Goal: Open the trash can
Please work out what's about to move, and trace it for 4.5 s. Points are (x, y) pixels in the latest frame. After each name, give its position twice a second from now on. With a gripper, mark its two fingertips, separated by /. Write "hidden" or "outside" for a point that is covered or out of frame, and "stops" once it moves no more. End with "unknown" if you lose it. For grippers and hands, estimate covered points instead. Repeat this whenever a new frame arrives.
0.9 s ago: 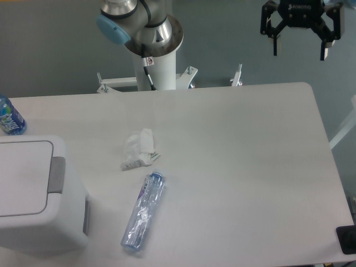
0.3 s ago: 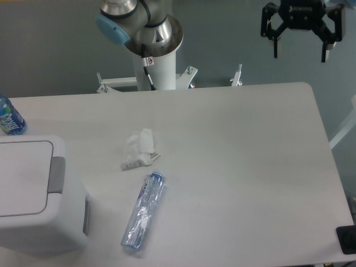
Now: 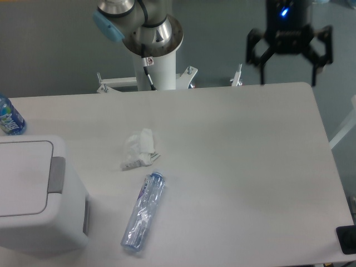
gripper: (317, 82)/(270, 82) (244, 137)/(199, 140) (160, 165)/(116, 168) (127, 171)/(83, 173) (124, 173)/(80, 175) (116, 176)/(72, 179) (116, 179)/(73, 181) (115, 180)/(71, 183) (115, 181)/(72, 183) (139, 173)/(88, 176)

